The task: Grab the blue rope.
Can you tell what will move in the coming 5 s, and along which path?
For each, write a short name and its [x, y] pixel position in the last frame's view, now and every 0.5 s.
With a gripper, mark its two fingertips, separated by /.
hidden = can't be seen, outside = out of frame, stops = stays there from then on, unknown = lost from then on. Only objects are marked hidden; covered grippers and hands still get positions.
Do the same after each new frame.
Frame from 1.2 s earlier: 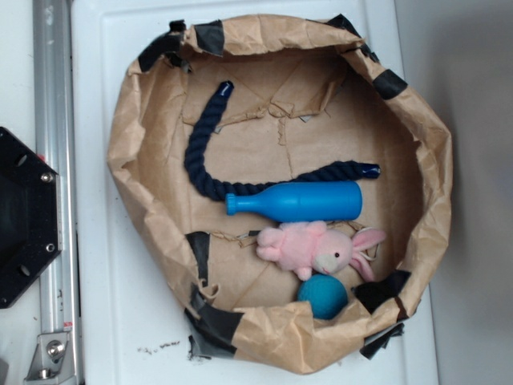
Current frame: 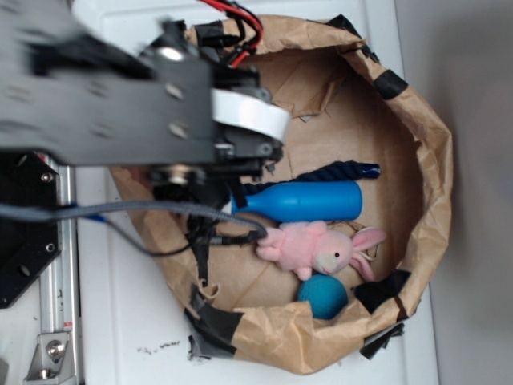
dark blue rope: [255, 163] [255, 163] [255, 163] [255, 163] [255, 163] [255, 163] [255, 163] [263, 161] [279, 159] [295, 157] [306, 154]
blue plastic bottle: [300, 201] [300, 201] [301, 201] [301, 201] [301, 201] [301, 201] [301, 201] [307, 201] [317, 202] [326, 203] [329, 204]
black robot gripper: [207, 90]/[200, 191] [212, 101]/[204, 199] [216, 133]/[206, 224] [222, 163]/[204, 251] [226, 170]/[200, 257] [219, 163]/[189, 247] [178, 117]/[151, 191] [215, 110]/[185, 174] [242, 122]/[213, 176] [262, 139]/[238, 183] [271, 155]/[259, 183]

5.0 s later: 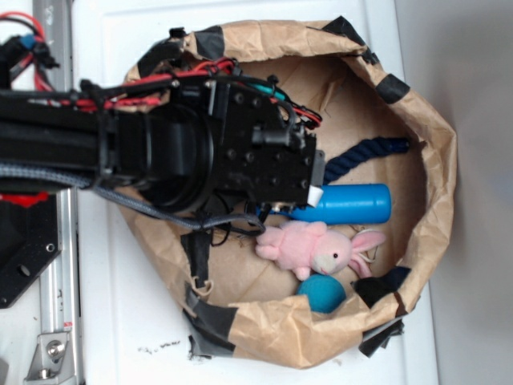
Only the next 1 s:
dark blue rope: [306, 154] [312, 150] [341, 132]
black robot gripper: [271, 155]/[259, 183] [281, 156]/[275, 174] [352, 139]/[348, 164]

